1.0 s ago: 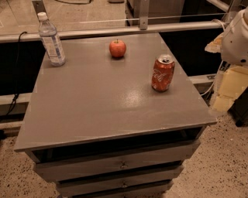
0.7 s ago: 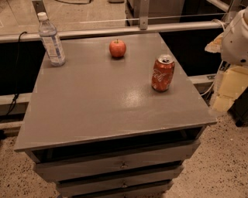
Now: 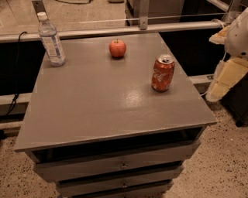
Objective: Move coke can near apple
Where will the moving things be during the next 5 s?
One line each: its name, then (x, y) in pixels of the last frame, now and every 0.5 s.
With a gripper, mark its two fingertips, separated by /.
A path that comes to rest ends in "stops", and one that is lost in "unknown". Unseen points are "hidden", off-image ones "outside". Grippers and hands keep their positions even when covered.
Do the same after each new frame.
red coke can: (163, 73) (163, 73) (163, 73) (163, 72) (162, 69) (166, 61) (165, 61) (149, 53) (134, 44) (133, 44) (132, 44)
robot gripper with yellow fingers: (210, 99)/(210, 39) (194, 89)/(201, 41) (178, 85)/(189, 45) (166, 81)/(178, 52) (157, 72)/(167, 57) (161, 64)/(171, 48) (160, 64)/(169, 48) (144, 56)/(153, 41) (128, 48)/(137, 33) (126, 47)/(135, 33) (126, 47)/(135, 34)

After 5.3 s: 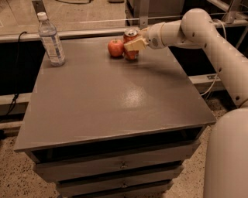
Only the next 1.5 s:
robot gripper with yellow fingers: (125, 47)/(134, 34) (134, 49)/(147, 30) (143, 52)/(160, 27) (149, 54)/(169, 25)

